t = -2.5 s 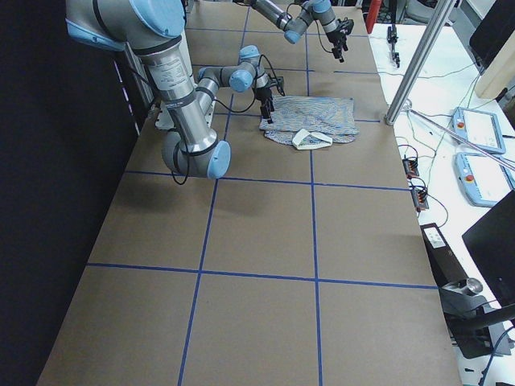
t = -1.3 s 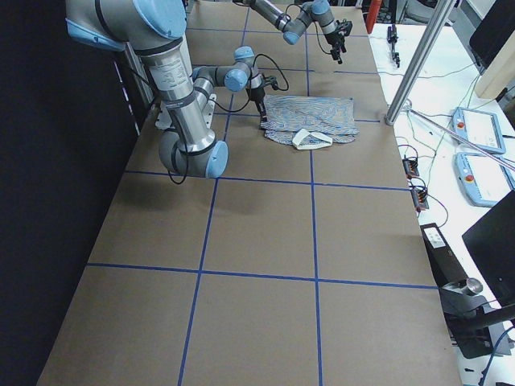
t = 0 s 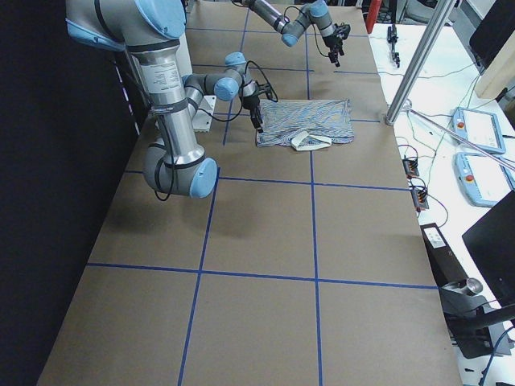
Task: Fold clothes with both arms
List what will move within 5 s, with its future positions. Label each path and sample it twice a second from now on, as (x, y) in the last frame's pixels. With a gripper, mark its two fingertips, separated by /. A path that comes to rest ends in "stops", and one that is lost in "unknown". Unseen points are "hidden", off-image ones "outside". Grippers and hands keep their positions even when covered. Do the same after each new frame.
robot's left gripper: (341, 58)/(337, 68) (340, 59)/(337, 69) (339, 59)/(335, 69) (338, 60)/(335, 69) (338, 60)/(334, 70) (337, 60)/(334, 69) (337, 60)/(334, 69) (337, 60)/(334, 69) (337, 60)/(334, 69) (332, 65)/(329, 73) (300, 77)/(299, 82)
robot's right gripper: (259, 126)/(260, 133) (289, 116)/(289, 127) (304, 123)/(305, 127) (304, 125)/(304, 127) (303, 128)/(304, 130) (304, 130)/(304, 130) (310, 127)/(310, 127) (310, 137)/(310, 137) (310, 138)/(312, 143) (310, 129)/(313, 142) (290, 124)/(287, 141)

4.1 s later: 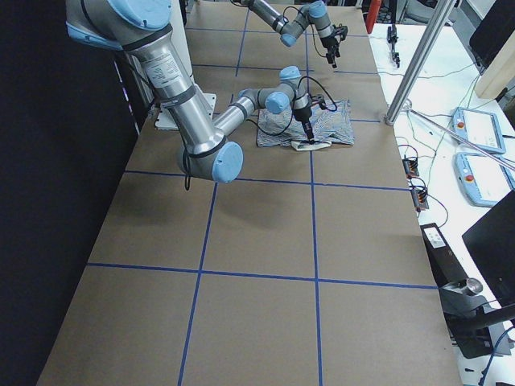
robot's left gripper: (337, 60)/(334, 69) (329, 67)/(327, 75) (295, 78)/(294, 82) (268, 88)/(270, 91) (261, 97)/(263, 99) (261, 98)/(263, 101) (261, 101)/(263, 104) stops
robot's right gripper: (310, 138)/(312, 143) (308, 129)/(311, 143) (287, 123)/(284, 141) (279, 123)/(271, 141) (278, 124)/(271, 142) (278, 125)/(270, 143) (278, 126)/(270, 144) (278, 126)/(270, 144) (278, 126)/(270, 144) (275, 120)/(265, 132) (274, 124)/(264, 135)

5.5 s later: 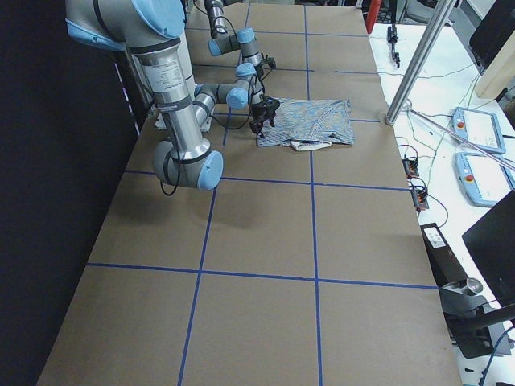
striped shirt with white collar: (306, 123) (306, 123) (306, 123) (306, 123) (306, 122) (300, 117) (291, 115) (283, 114) (283, 115) (286, 119) (286, 119)
robot's left gripper: (263, 103)/(263, 103) (263, 102)/(263, 102) (263, 102)/(263, 102) (263, 102)/(263, 102) (263, 101)/(263, 101) (259, 84)/(259, 84) (250, 61)/(250, 61) (274, 70)/(274, 70) (294, 78)/(294, 78) (300, 89)/(300, 89) (302, 91)/(302, 92)
robot's right gripper: (273, 127)/(263, 138) (272, 130)/(263, 140) (272, 131)/(263, 140) (271, 133)/(264, 140) (268, 133)/(268, 133) (265, 113)/(264, 114) (251, 98)/(250, 98) (264, 103)/(264, 104) (289, 111)/(289, 112) (299, 122)/(298, 122) (301, 121)/(298, 125)

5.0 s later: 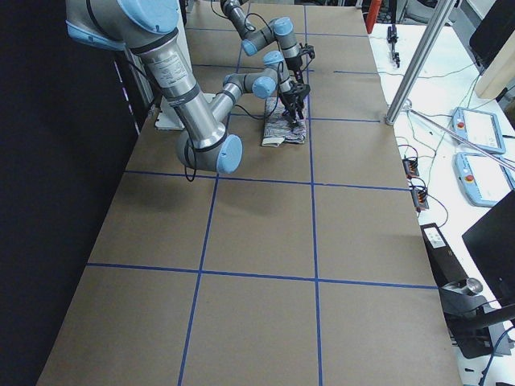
striped shirt with white collar: (286, 119) (287, 118) (288, 119) (290, 121) (291, 124) (294, 124) (294, 123) (295, 122) stops
robot's left gripper: (302, 90)/(302, 92) (309, 72)/(308, 80) (310, 70)/(308, 77) (309, 70)/(307, 77) (308, 71)/(307, 78) (302, 85)/(302, 93) (301, 98)/(301, 108) (311, 94)/(311, 104) (324, 80)/(324, 91) (319, 53)/(316, 63) (318, 5)/(311, 15)
robot's right gripper: (302, 120)/(297, 126) (298, 108)/(291, 120) (287, 112)/(283, 124) (303, 126)/(299, 136) (333, 137)/(330, 147) (337, 127)/(335, 139) (334, 128)/(332, 141) (333, 129)/(332, 142) (332, 128)/(330, 142) (320, 129)/(320, 144) (308, 157)/(314, 176)

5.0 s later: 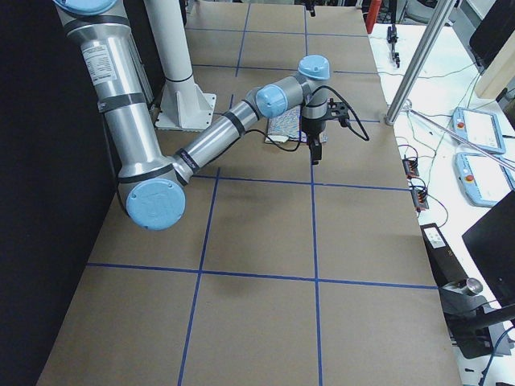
robot's left gripper: (317, 3)/(310, 13) outside/(301, 4) outside/(300, 5) outside/(293, 1) outside/(289, 1) outside/(287, 4) stops
robot's right gripper: (307, 163)/(313, 183) (281, 222)/(285, 249) (275, 235)/(278, 263) (268, 259)/(267, 287) (267, 262)/(267, 291) (263, 264)/(262, 293) stops

